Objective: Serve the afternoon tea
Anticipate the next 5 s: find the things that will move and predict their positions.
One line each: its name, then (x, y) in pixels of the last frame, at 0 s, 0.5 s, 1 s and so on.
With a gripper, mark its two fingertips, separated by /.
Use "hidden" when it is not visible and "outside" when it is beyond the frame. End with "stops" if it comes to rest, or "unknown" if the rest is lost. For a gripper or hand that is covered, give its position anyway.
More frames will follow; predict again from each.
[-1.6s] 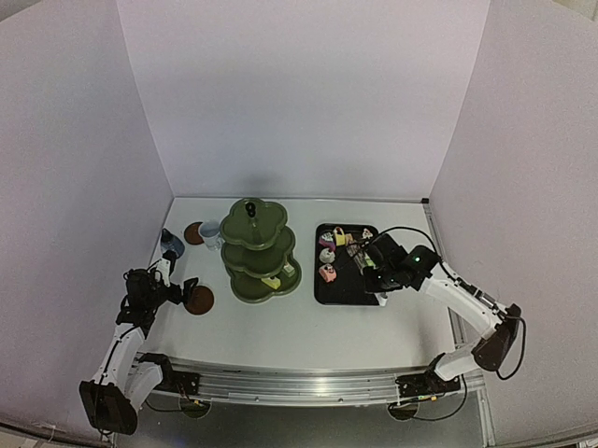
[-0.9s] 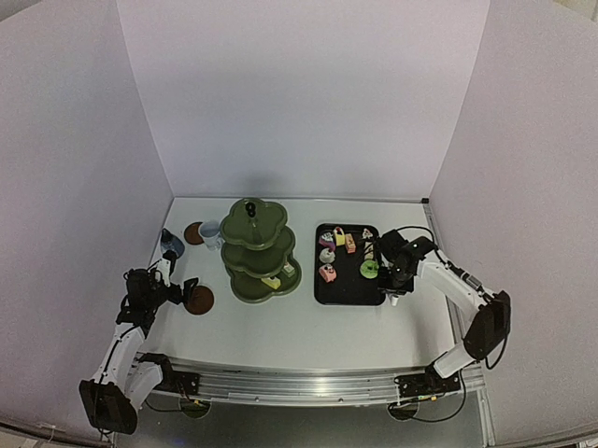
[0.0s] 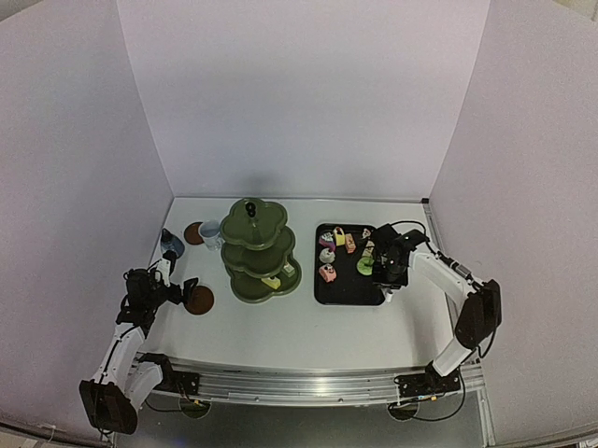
metal tongs: (376, 264) (376, 262) (371, 264) (336, 284) (295, 290) (269, 292) (267, 290) (265, 289) (269, 291) (277, 296) (299, 297)
green donut: (366, 266) (365, 265) (358, 265) (314, 275) (273, 283) (248, 287) stops
right gripper: (376, 270)/(384, 265) (376, 269)/(385, 264) (372, 271)/(380, 266) (339, 291)/(344, 284) (299, 296)/(303, 288) (273, 299)/(277, 290) (270, 296)/(275, 288) (268, 295)/(273, 287) (272, 298)/(277, 289) (280, 303)/(285, 294) (301, 304)/(307, 295)

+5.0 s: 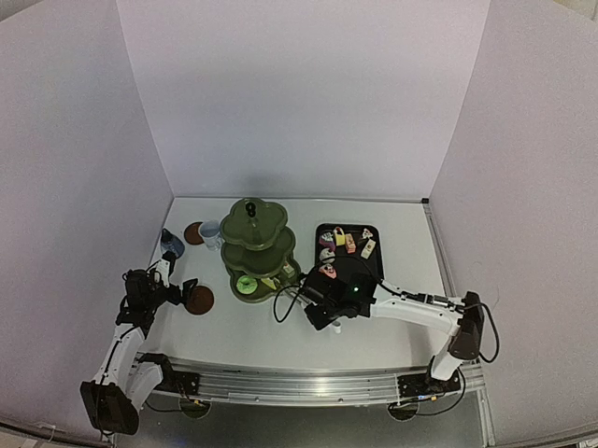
metal tongs: (297, 298) (322, 290) (345, 284) (341, 284) (338, 282) (338, 282) (339, 283) (341, 281) (337, 267) (320, 243) (308, 250)
pink roll cake: (327, 273) (327, 273) (327, 273) (326, 272) (324, 270) (323, 270) (323, 270) (324, 265) (318, 245) (298, 220) (284, 231)
right gripper: (300, 304)/(306, 296) (323, 298)/(330, 290) (344, 291)/(352, 285) (340, 291)/(348, 285) (338, 289)/(346, 283) (338, 288)/(345, 283) (339, 289)/(346, 284) (341, 288)/(349, 282) (340, 275)/(346, 269) (324, 252)/(330, 246) (313, 258)/(318, 252)

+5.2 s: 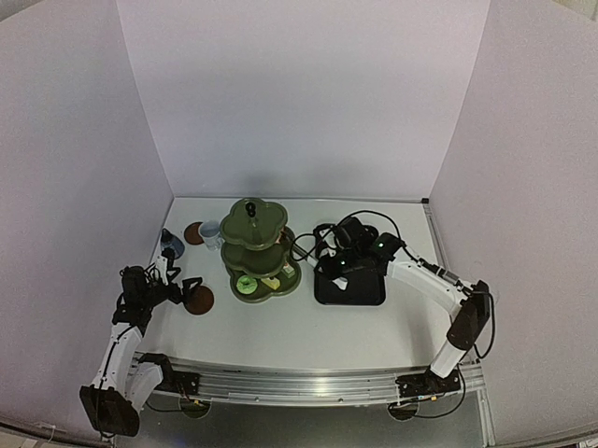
metal tongs: (303, 254) (298, 253) (298, 253) (303, 250) (331, 244) (361, 246) (365, 254) stops
right gripper: (307, 261)/(313, 255) (303, 260)/(308, 254) (302, 261)/(308, 253) (306, 259)/(313, 251) (334, 254)/(342, 248) (359, 254)/(369, 251) (362, 259)/(372, 257) stops

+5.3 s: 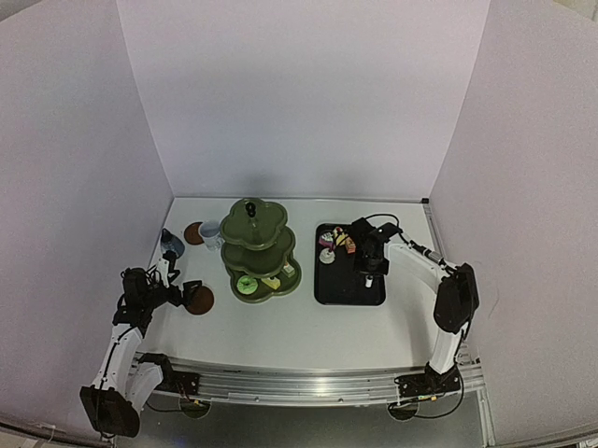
metal tongs: (363, 255) (358, 251) (343, 258) (314, 266) (294, 264) (292, 261) (290, 258) (290, 258) (296, 256) (318, 254) (335, 253)
cream cake slice: hidden hidden (327, 244) (292, 257) (269, 257) stops
right gripper: (361, 259)/(369, 258) (358, 258)/(365, 254) (347, 267)/(354, 260) (319, 275)/(325, 267) (300, 272)/(304, 264) (298, 269)/(302, 261) (296, 266)/(300, 258) (295, 266)/(300, 257) (300, 265)/(306, 256) (322, 264)/(329, 256) (337, 263)/(345, 256)

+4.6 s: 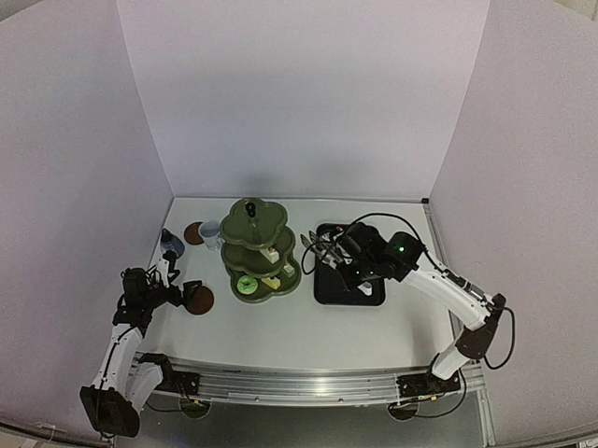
metal tongs: (325, 254) (338, 252) (352, 251) (358, 250) (356, 251) (356, 251) (358, 251) (363, 245) (336, 194) (251, 231) (230, 270)
salmon-pink cake slice: hidden hidden hidden (349, 243) (349, 243) (349, 242) (351, 242) (353, 233) (319, 166) (219, 207) (199, 254)
right gripper: (329, 264)/(336, 257) (340, 262)/(349, 256) (352, 260)/(361, 254) (357, 259)/(366, 254) (356, 259)/(365, 254) (356, 259)/(364, 254) (358, 259)/(366, 255) (363, 253)/(370, 249) (339, 207)/(348, 202) (261, 243)/(267, 234) (241, 278)/(244, 269)

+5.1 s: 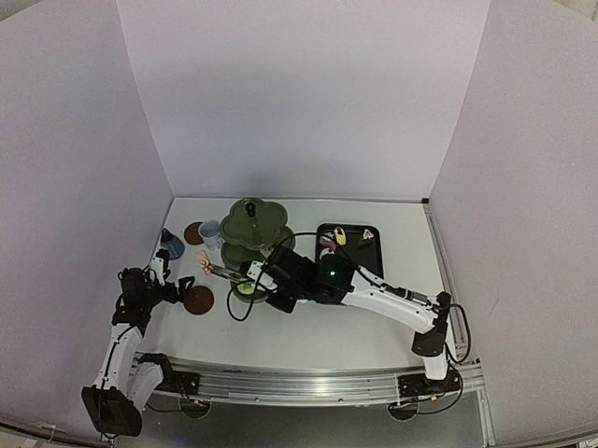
metal tongs: (233, 276) (244, 270) (256, 264) (259, 260) (257, 259) (256, 259) (255, 259) (262, 262) (277, 266) (298, 271) (328, 260)
salmon-pink cake slice: (204, 262) (219, 256) (235, 250) (241, 244) (239, 241) stops
right gripper: (242, 284)/(246, 275) (251, 278)/(256, 270) (261, 272)/(265, 264) (262, 267)/(268, 260) (260, 266)/(265, 259) (258, 266)/(264, 259) (257, 267)/(264, 259) (265, 271)/(272, 262) (281, 276)/(288, 266) (303, 280)/(309, 271) (332, 271)/(339, 263)

